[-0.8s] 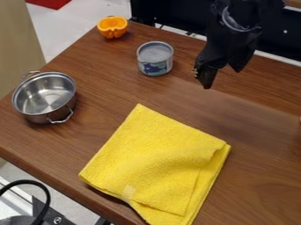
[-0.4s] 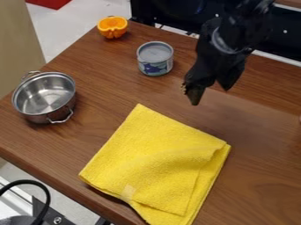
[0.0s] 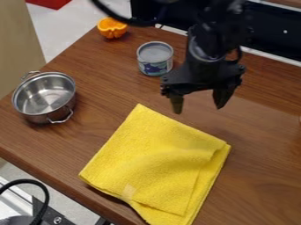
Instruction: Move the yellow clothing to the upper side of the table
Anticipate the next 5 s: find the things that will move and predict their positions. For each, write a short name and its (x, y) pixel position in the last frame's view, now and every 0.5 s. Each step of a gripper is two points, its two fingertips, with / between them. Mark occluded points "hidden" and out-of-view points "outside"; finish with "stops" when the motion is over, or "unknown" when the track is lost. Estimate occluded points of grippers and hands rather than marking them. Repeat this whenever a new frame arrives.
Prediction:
yellow folded cloth: (158, 165) (158, 165) (158, 165) (158, 165) (158, 165) (172, 158) (197, 146) (224, 120) (243, 101) (245, 96) (239, 88)
black robot gripper: (177, 113)/(219, 109) (162, 121)/(195, 120) (147, 129)/(171, 131) (148, 137)/(162, 139) (154, 145)/(161, 146) (167, 142)/(174, 143) (192, 132)/(199, 133) (219, 109)/(226, 110) (239, 92)/(245, 92) (240, 86)/(246, 86) (230, 71)/(237, 71)

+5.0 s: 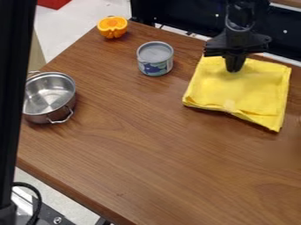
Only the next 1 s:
black robot gripper: (230, 71)/(237, 71) (216, 69)/(234, 66) (202, 67)/(231, 62)

